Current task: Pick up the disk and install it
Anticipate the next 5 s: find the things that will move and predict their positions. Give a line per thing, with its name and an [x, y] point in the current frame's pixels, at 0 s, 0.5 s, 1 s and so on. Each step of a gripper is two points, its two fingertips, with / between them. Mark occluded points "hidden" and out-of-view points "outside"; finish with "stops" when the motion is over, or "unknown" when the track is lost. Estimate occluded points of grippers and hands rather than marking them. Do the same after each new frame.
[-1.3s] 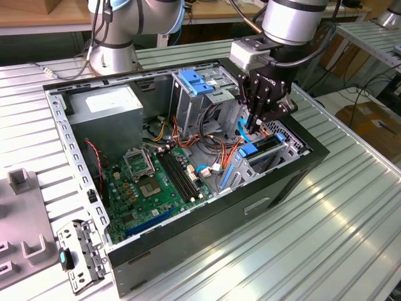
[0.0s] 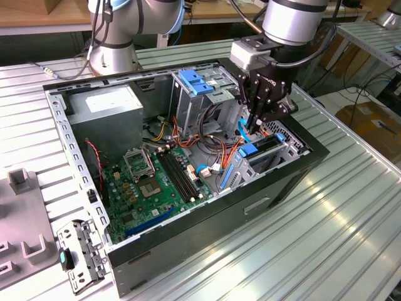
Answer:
gripper: [254, 128]/[256, 130] [257, 131]/[259, 133] [259, 134]/[261, 136] [260, 134]/[262, 136] [261, 134]/[263, 136] [261, 133]/[263, 136] [263, 134]/[265, 136] [264, 135]/[266, 137] [264, 136]/[266, 138] stops

